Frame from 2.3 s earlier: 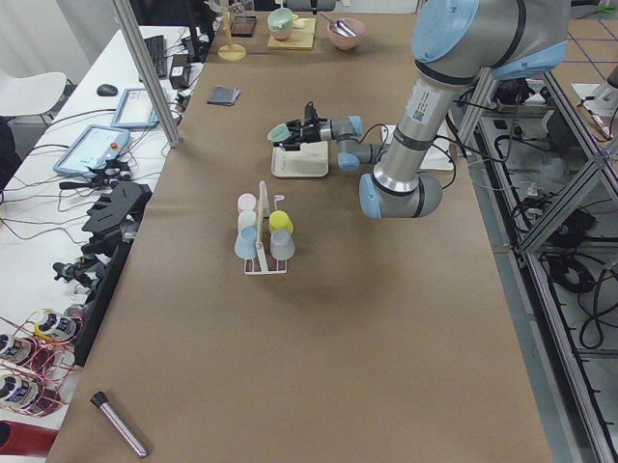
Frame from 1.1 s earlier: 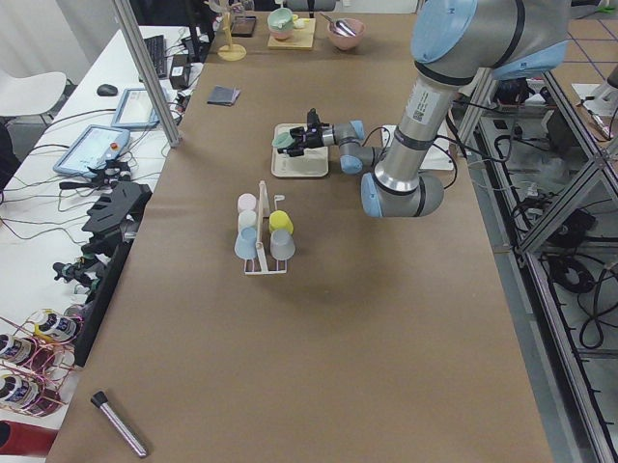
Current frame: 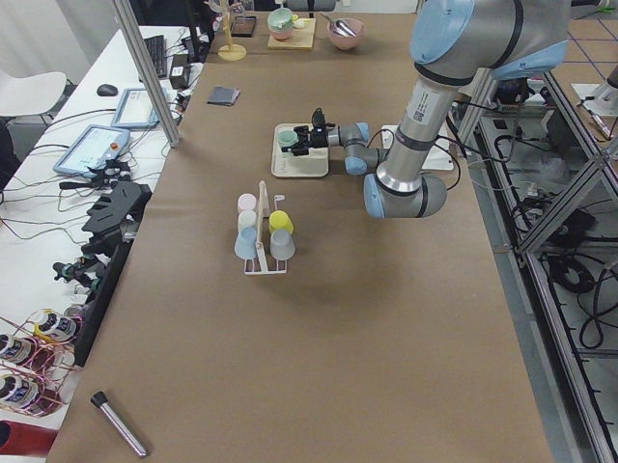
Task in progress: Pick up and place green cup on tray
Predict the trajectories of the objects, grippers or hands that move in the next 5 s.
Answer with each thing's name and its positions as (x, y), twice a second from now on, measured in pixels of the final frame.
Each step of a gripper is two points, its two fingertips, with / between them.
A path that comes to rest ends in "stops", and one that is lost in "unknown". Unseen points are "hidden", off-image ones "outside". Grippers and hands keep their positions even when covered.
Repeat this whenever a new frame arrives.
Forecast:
robot's left gripper: (283, 150)/(284, 137) (286, 152)/(288, 140) (288, 154)/(289, 141) (289, 154)/(290, 140) (288, 149)/(290, 134) (288, 148)/(289, 132) (289, 146)/(291, 128) (292, 156)/(295, 137) (296, 176)/(301, 156) (298, 185)/(305, 163) (298, 191)/(307, 169)

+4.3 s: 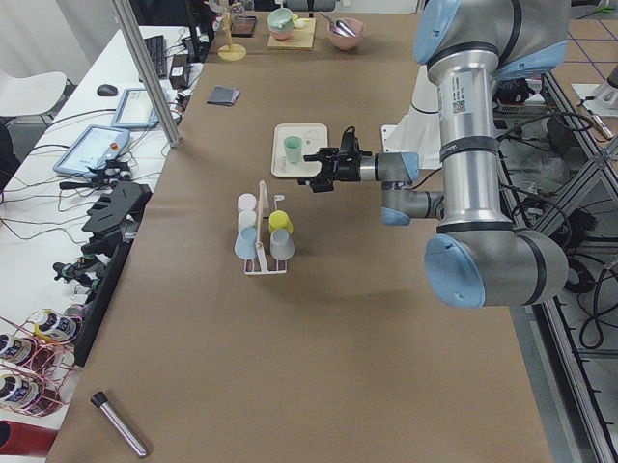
robot's left gripper: (298, 181)/(304, 160) (298, 189)/(306, 167) (296, 193)/(305, 171) (292, 209)/(301, 187) (294, 239)/(302, 215) (286, 278)/(292, 252) (273, 301)/(280, 274) (259, 305)/(264, 276) (244, 307)/(245, 276) (232, 302)/(229, 270) (237, 307)/(230, 275)

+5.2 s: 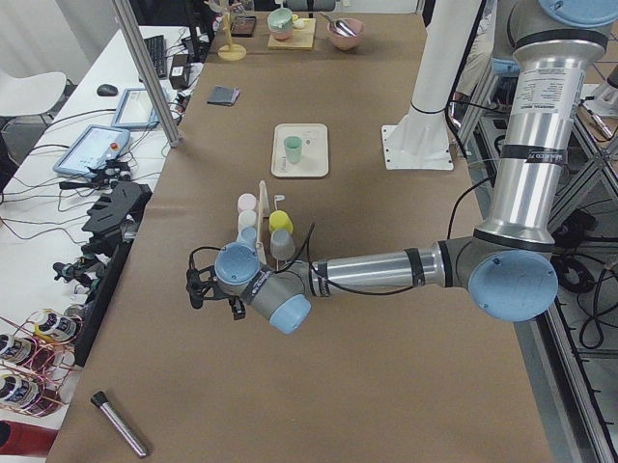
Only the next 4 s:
robot's left gripper: (237, 312)/(232, 280) (228, 322)/(230, 289) (212, 317)/(219, 284) (195, 309)/(204, 275) (197, 304)/(205, 270) (211, 308)/(215, 275) (213, 311)/(216, 277) (216, 314)/(218, 280) (219, 319)/(220, 286)

